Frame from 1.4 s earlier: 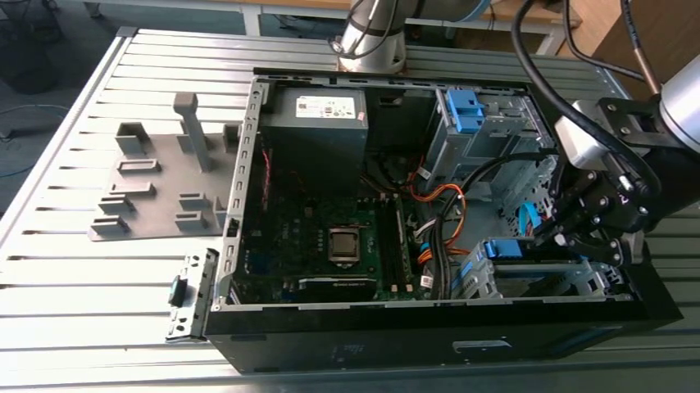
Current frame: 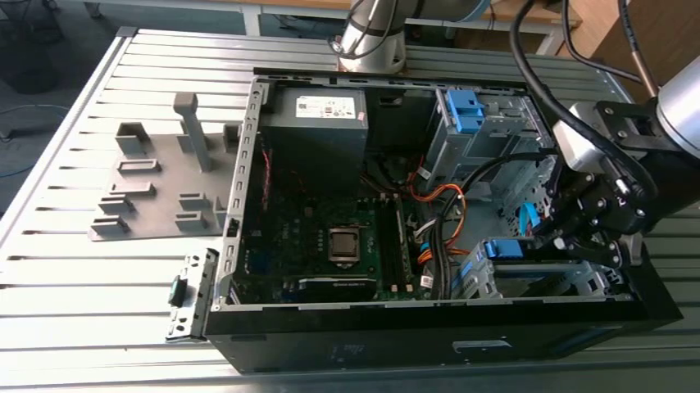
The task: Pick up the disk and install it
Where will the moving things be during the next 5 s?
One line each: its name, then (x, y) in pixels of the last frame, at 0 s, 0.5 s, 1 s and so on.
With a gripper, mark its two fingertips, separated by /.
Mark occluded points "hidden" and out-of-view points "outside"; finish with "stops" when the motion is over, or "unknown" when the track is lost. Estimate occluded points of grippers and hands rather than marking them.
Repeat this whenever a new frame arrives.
gripper: (541, 233)/(545, 245) (541, 233)/(545, 245) (547, 228)/(551, 240) (548, 225)/(552, 237) (546, 231)/(547, 232) (546, 234)/(546, 234) (547, 238)/(547, 239) (547, 242)/(547, 243) (549, 241)/(549, 242) (559, 237)/(559, 237) (569, 231)/(569, 231)

